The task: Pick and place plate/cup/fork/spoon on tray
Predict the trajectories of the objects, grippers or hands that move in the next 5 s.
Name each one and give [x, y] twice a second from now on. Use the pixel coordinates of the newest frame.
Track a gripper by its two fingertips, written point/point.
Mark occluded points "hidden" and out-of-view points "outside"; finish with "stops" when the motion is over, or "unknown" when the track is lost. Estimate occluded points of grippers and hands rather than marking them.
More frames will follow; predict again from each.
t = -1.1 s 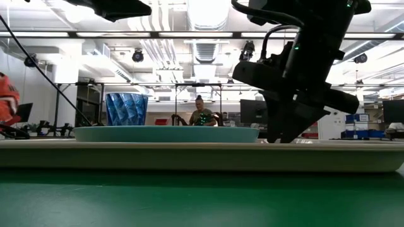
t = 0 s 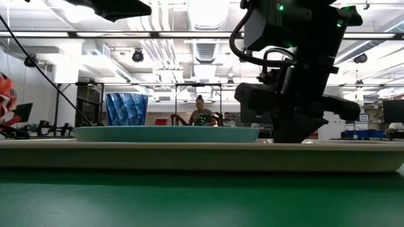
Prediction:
silver metal fork: [279, 144] [277, 143] [276, 142] [279, 142] [284, 141] [290, 141] [293, 141] [293, 141] [292, 142] [289, 141] [287, 141]
robot's right gripper: [262, 155]/[267, 155] [261, 153]/[261, 153] [257, 149]/[258, 149] [258, 155]/[258, 155] [255, 154]/[259, 155] [258, 143]/[268, 146] [281, 139]/[285, 140] [283, 149]/[290, 149] [284, 155]/[288, 155] [278, 148]/[279, 148] [277, 150]/[278, 150]

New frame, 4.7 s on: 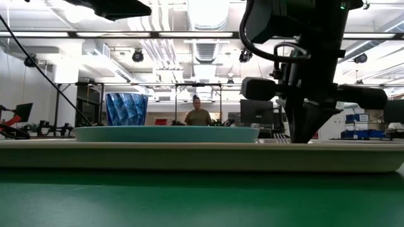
robot's left gripper: [148, 12]/[147, 10] [148, 12]/[147, 10] [148, 12]/[147, 10] outside outside [73, 16]/[72, 15] [80, 32]/[80, 32] [93, 58]/[93, 58] [95, 70]/[95, 70] [95, 80]/[95, 80] [96, 84]/[96, 84]
robot's right gripper: [278, 149]/[278, 149] [278, 151]/[278, 151] [274, 150]/[279, 150] [249, 105]/[254, 106] [233, 54]/[232, 54] [275, 59]/[275, 59] [298, 62]/[297, 63] stops

